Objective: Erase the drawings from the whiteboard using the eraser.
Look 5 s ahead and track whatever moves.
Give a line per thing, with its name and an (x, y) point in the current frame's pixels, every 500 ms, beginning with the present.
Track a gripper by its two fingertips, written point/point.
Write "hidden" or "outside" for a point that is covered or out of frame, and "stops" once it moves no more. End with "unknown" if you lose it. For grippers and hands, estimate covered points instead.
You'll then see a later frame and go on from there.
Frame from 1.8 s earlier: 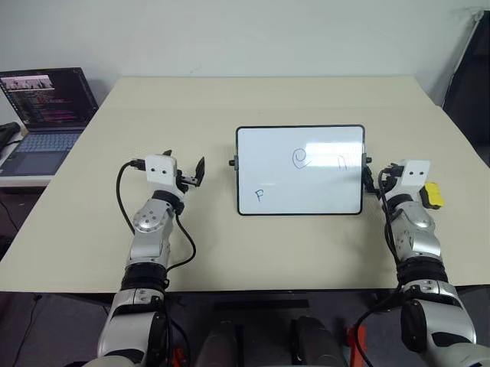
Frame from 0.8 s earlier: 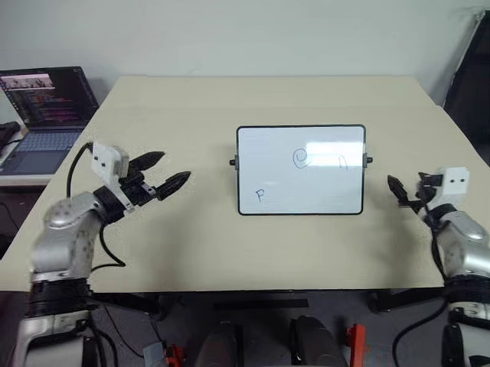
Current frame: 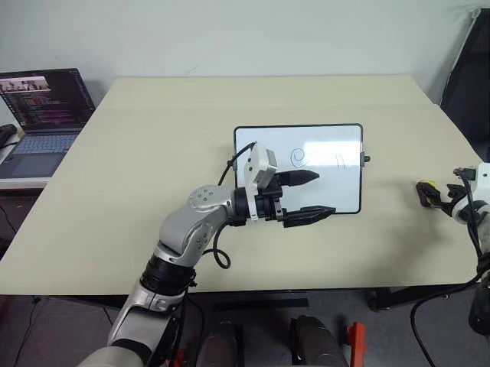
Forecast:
yellow and black eraser: (429, 194) (429, 194) (429, 194) (429, 193) (443, 99) (341, 139) (261, 172) (257, 173) (260, 196) (261, 208) (323, 196)
left gripper: (320, 176)/(336, 209) (319, 181)/(336, 216) (318, 183)/(335, 217) (318, 186)/(335, 220) (256, 167)/(273, 198) (233, 180)/(252, 209) (215, 190)/(237, 218) (215, 197)/(234, 226) (213, 197)/(232, 226) (212, 191)/(232, 219) (207, 179)/(227, 209)
right gripper: (417, 183)/(447, 184) (415, 186)/(445, 186) (410, 190)/(439, 188) (420, 188)/(435, 186) (426, 97)/(449, 93) (328, 143)/(341, 132) (250, 180)/(256, 164) (247, 180)/(253, 166) (253, 203)/(255, 190) (253, 214)/(257, 201) (310, 202)/(320, 189)

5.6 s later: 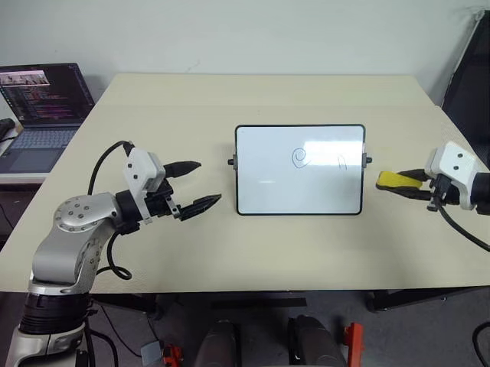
yellow and black eraser: (398, 182) (379, 162) (325, 142) (305, 138) (303, 141) (293, 181) (293, 187) (307, 171) (316, 170) (324, 185) (360, 170)
left gripper: (201, 164)/(222, 196) (205, 160)/(225, 192) (212, 164)/(230, 196) (217, 178)/(235, 209) (214, 178)/(234, 208) (216, 174)/(235, 205) (217, 172)/(235, 203) (217, 173)/(235, 203) (218, 170)/(236, 201) (218, 168)/(236, 199) (210, 159)/(229, 191)
right gripper: (377, 187)/(394, 174) (357, 166)/(376, 154) (308, 146)/(325, 135) (295, 141)/(308, 130) (292, 144)/(305, 134) (283, 184)/(292, 174) (283, 191)/(292, 180) (299, 174)/(310, 165) (308, 173)/(319, 164) (315, 189)/(326, 178) (343, 174)/(360, 163)

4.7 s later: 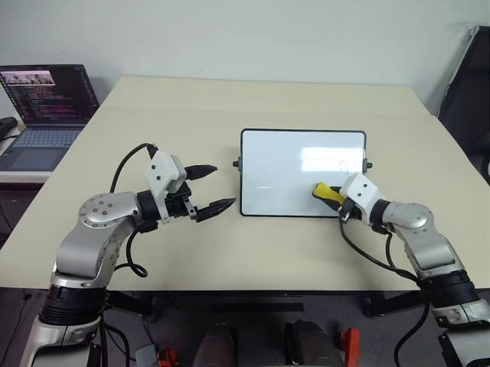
yellow and black eraser: (328, 194) (382, 154) (406, 150) (386, 148) (359, 141) (346, 153) (329, 178) (347, 156) (339, 164) (331, 167) (359, 156)
left gripper: (217, 167)/(236, 199) (205, 153)/(225, 185) (196, 150)/(216, 183) (196, 151)/(216, 184) (198, 153)/(218, 185) (200, 152)/(220, 185) (202, 153)/(221, 186) (202, 153)/(222, 186) (203, 154)/(222, 186) (203, 153)/(222, 185) (223, 154)/(241, 188)
right gripper: (318, 198)/(328, 187) (361, 158)/(381, 147) (384, 154)/(404, 142) (368, 151)/(386, 141) (347, 144)/(363, 133) (336, 155)/(349, 145) (319, 181)/(330, 171) (337, 159)/(350, 149) (329, 167)/(341, 156) (322, 170)/(333, 160) (348, 157)/(363, 150)

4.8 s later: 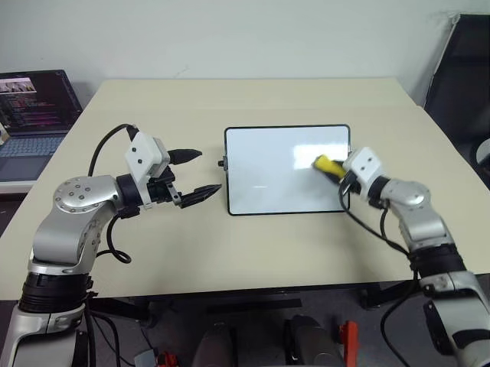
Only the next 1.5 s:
yellow and black eraser: (328, 167) (406, 141) (426, 163) (424, 190)
left gripper: (202, 153)/(222, 185) (255, 157)/(269, 193) (281, 165)/(293, 203) (290, 173)/(302, 211)
right gripper: (319, 170)/(331, 160) (392, 138)/(412, 135) (415, 160)/(434, 158) (415, 183)/(436, 180)

